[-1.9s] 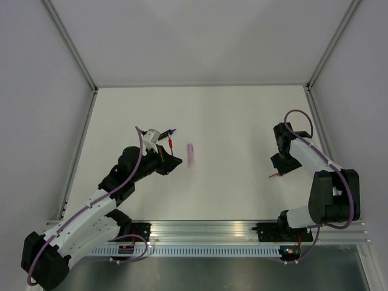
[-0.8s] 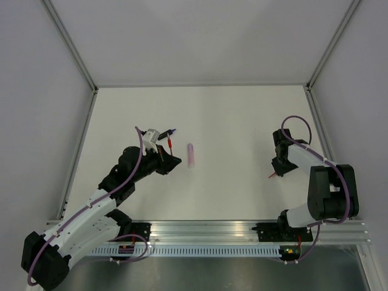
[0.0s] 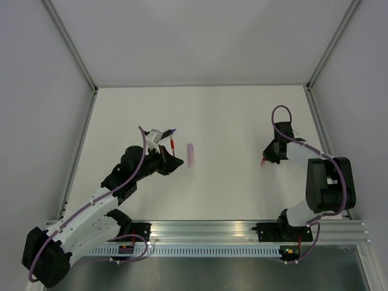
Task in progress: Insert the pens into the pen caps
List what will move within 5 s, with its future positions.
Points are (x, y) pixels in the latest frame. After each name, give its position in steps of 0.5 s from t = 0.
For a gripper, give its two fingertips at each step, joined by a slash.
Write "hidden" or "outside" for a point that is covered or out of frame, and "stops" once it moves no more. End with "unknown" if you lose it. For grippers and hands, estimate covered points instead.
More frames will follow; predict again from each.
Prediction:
thin red pen: (173, 150) (180, 154) (184, 156) (181, 154) (178, 152) (177, 151) (176, 151) (177, 151) (180, 153) (185, 156) (187, 158)
red pen cap: (263, 161) (261, 164) (259, 166) (259, 166) (259, 166) hidden (260, 167) (259, 165) (253, 158) (228, 133) (207, 121)
robot's left gripper: (182, 160)/(182, 161) (191, 170)/(191, 170) (191, 170)/(191, 170) (190, 166)/(190, 166) (187, 163)/(187, 163) (186, 163)/(186, 163) (186, 163)/(186, 163) (186, 163)/(186, 163) (188, 165)/(188, 165) (192, 169)/(192, 169) (195, 172)/(195, 172)
robot's right gripper: (266, 158)/(266, 159) (257, 157)/(257, 157) (253, 154)/(261, 153) (256, 152)/(262, 146) (253, 166)/(257, 159) (256, 169)/(260, 163) (257, 168)/(258, 166) (257, 165)/(257, 165) (252, 158)/(253, 157) (228, 129)/(229, 128) (207, 117)/(207, 117)

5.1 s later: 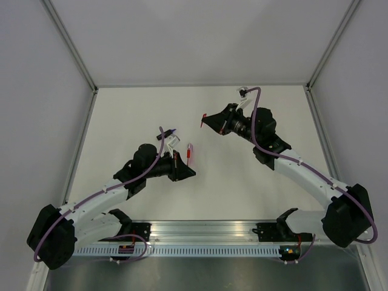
red pen cap: (203, 120) (195, 129) (191, 133) (189, 136) (187, 139) (187, 144) (187, 147) stops
robot's right gripper: (204, 119)/(204, 119) (195, 128)/(196, 128) (191, 133)/(191, 133) (189, 135)/(190, 135) (187, 138)/(188, 138) (187, 143)/(188, 143) (187, 146)/(187, 146) (186, 151)/(190, 149) (184, 146)/(190, 142) (182, 140)/(187, 138) (183, 143)/(183, 143)

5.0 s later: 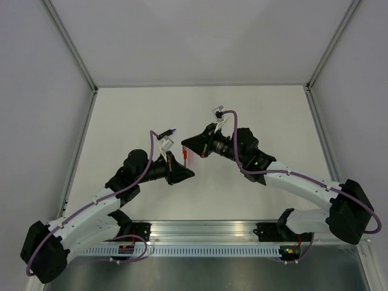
thin red pen: (185, 159) (185, 160) (186, 158) (186, 157) (187, 157) (182, 146) (181, 148) hidden (187, 156) stops
red pen cap: (184, 147) (184, 147) (185, 144) (186, 144) (188, 144) (180, 133) (179, 136) hidden (186, 147) stops
robot's left gripper: (194, 172)/(194, 172) (193, 172)/(193, 172) (193, 169)/(193, 169) (192, 168)/(192, 168) (192, 170)/(192, 170) (190, 160)/(190, 160) (185, 160)/(186, 160) (182, 165)/(184, 164) (179, 165)/(184, 164) (162, 116)/(174, 115) (158, 130)/(169, 132)
robot's right gripper: (183, 142)/(183, 142) (183, 143)/(183, 143) (184, 141)/(184, 141) (186, 140)/(186, 140) (188, 142)/(188, 142) (190, 122)/(200, 120) (214, 148)/(223, 146) (214, 150)/(224, 147) (214, 150)/(224, 147) (212, 153)/(221, 149) (211, 154)/(220, 150)

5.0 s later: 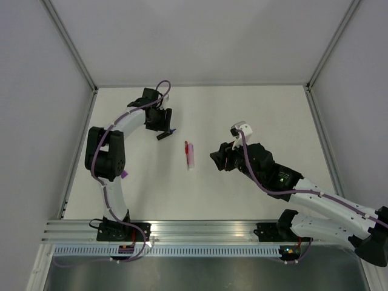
black highlighter with purple tip: (166, 134) (164, 133) (163, 132) (164, 131) (168, 128) (167, 130) (166, 131) (165, 133) (164, 134) (170, 135) (188, 136)
robot's left gripper: (158, 130)/(169, 132) (159, 131)/(169, 134) (162, 132)/(167, 134) (163, 134)/(167, 134) (166, 132)/(170, 132) (166, 128)/(170, 127) (165, 131)/(168, 130) (165, 133)/(168, 133) (163, 134)/(167, 134) (160, 134)/(168, 132) (148, 131)/(160, 125)
robot's right gripper: (211, 154)/(220, 150) (211, 155)/(221, 151) (211, 155)/(221, 151) (210, 156)/(219, 151) (201, 157)/(212, 150) (176, 152)/(187, 145) (163, 144)/(174, 137) (164, 140)/(165, 139) (163, 140)/(164, 140) (165, 145)/(165, 144) (187, 143)/(188, 143)

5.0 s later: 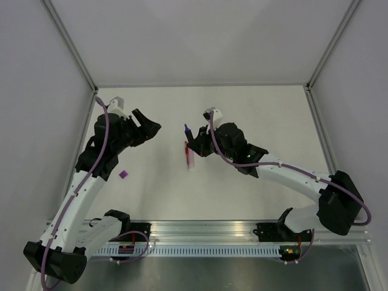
black highlighter with purple tip: (190, 136) (204, 148) (205, 148) (204, 149) (203, 150) stops
purple highlighter cap: (124, 174) (124, 174) (124, 174) (124, 174) (124, 174) (124, 175) (123, 173) (122, 172) (122, 171) (134, 166) (152, 160)
robot's left gripper: (146, 132)/(159, 125) (125, 152)/(135, 139) (125, 184)/(127, 168) (125, 183)/(125, 168) (124, 183)/(123, 171) (123, 179)/(123, 172) (124, 177)/(124, 170) (123, 177)/(124, 168) (122, 174)/(122, 170) (138, 163)/(140, 160) (152, 160)/(155, 158)
robot's right gripper: (189, 144)/(189, 144) (203, 157)/(203, 156) (204, 156)/(204, 156) (203, 157)/(204, 157) (203, 158)/(203, 158) stops

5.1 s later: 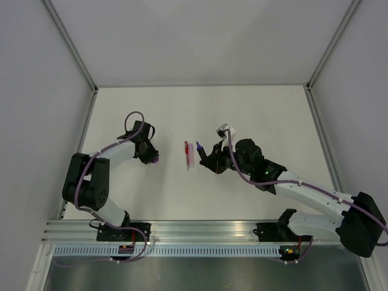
black highlighter with purple tip: (202, 153) (195, 158) (189, 164) (189, 164) (189, 164) (190, 164) (191, 163) (191, 163) (191, 167) (192, 170) (193, 172)
purple highlighter cap: (155, 159) (165, 141) (174, 144) (177, 147) (181, 152) (185, 155) (186, 154) (185, 154) (186, 156) (187, 159) (187, 161)
robot's left gripper: (153, 161)/(157, 158) (165, 141)/(168, 139) (174, 143)/(176, 142) (177, 146)/(179, 144) (180, 151)/(183, 149) (185, 154)/(187, 153) (186, 156)/(189, 155) (182, 161)/(190, 159) (181, 156)/(188, 160) (185, 152)/(191, 158) (188, 156)/(191, 161)
robot's right gripper: (202, 161)/(202, 161) (195, 166)/(196, 166) (190, 172)/(190, 171) (190, 172)/(191, 171) (189, 173)/(189, 172) (191, 171)/(191, 170) (192, 172)/(193, 171) (189, 168)/(190, 168) (191, 171)/(191, 171) (192, 180)/(192, 180) (191, 180)/(191, 179)

